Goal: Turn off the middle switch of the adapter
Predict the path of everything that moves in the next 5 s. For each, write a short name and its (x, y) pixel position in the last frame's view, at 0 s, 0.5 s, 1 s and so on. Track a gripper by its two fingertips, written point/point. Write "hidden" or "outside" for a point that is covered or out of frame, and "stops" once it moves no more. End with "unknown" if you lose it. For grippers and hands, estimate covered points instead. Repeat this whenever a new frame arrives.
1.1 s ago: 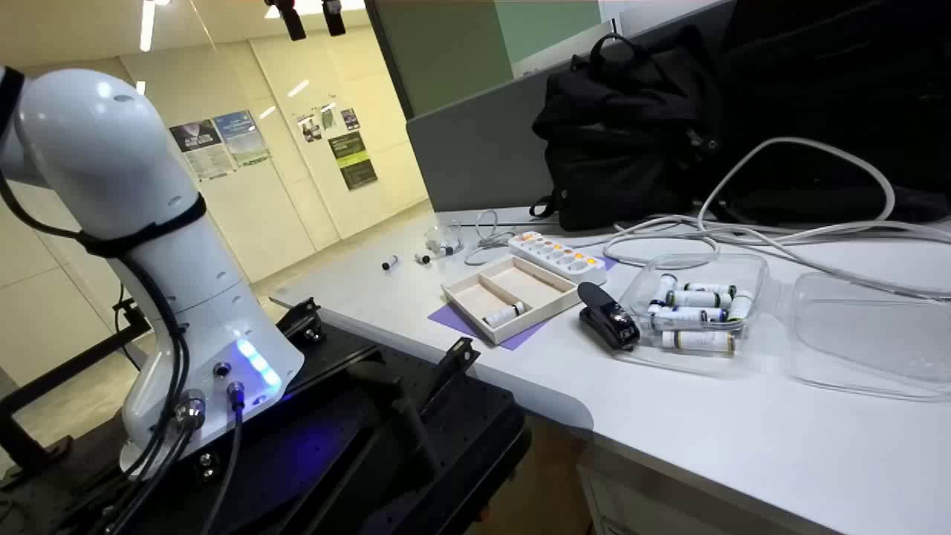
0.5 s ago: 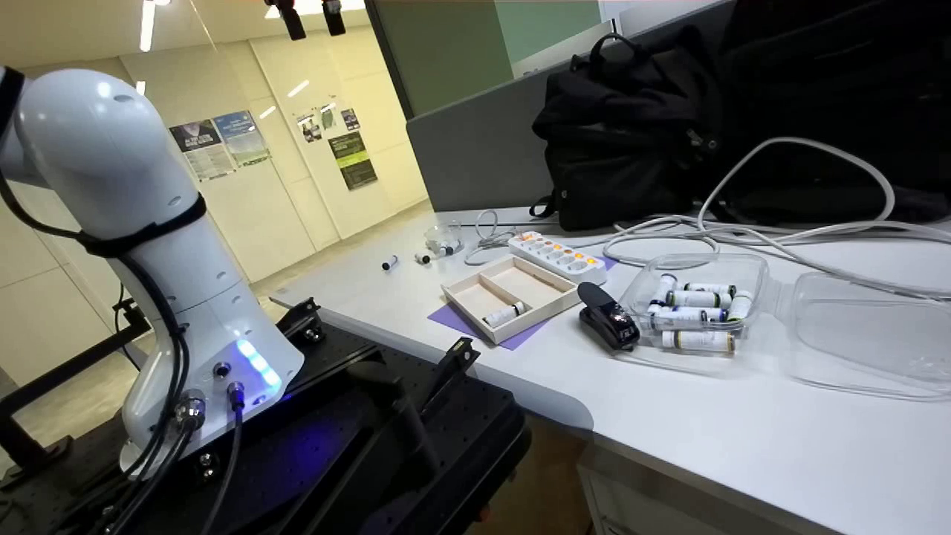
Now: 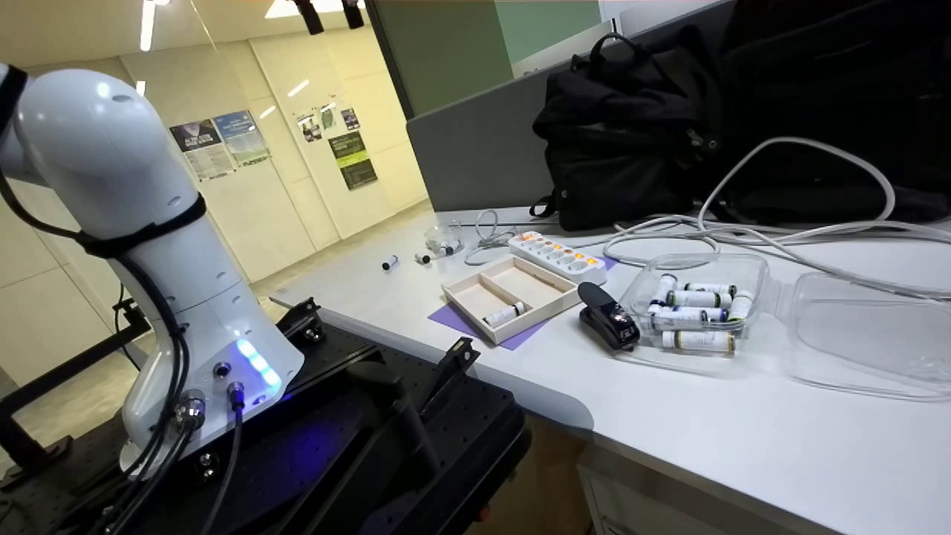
gripper: (357, 26)/(319, 32) outside/(447, 4) outside/(461, 7) (521, 19)/(487, 28) (519, 136)/(509, 135) (547, 178)/(547, 178) (553, 181)/(552, 181) (557, 218)/(557, 218) (561, 235)/(561, 235) (563, 243)/(563, 243) (561, 243)/(561, 243)

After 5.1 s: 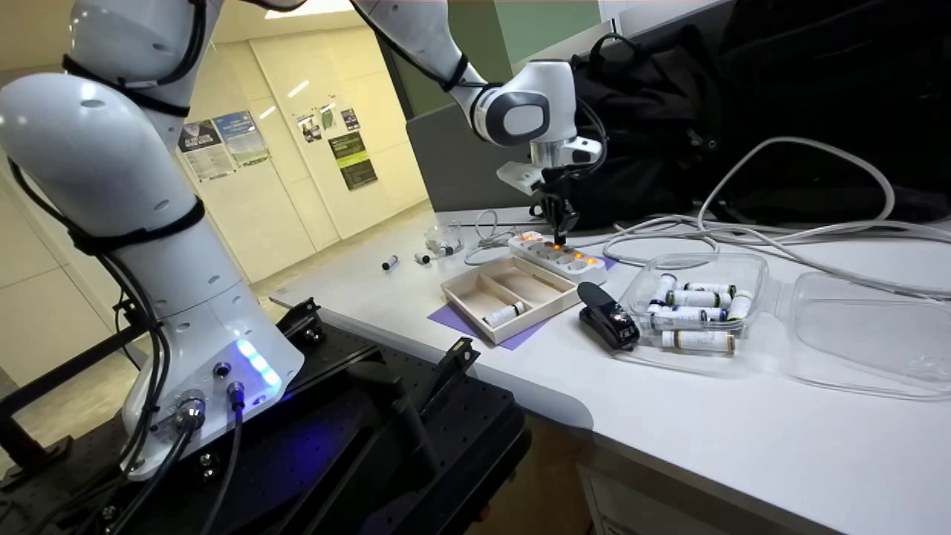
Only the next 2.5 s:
gripper: (561, 243)/(561, 243) (561, 244)/(561, 243) (561, 243)/(560, 243) (559, 242)/(559, 243) (558, 234)/(558, 234) (540, 176)/(528, 180)

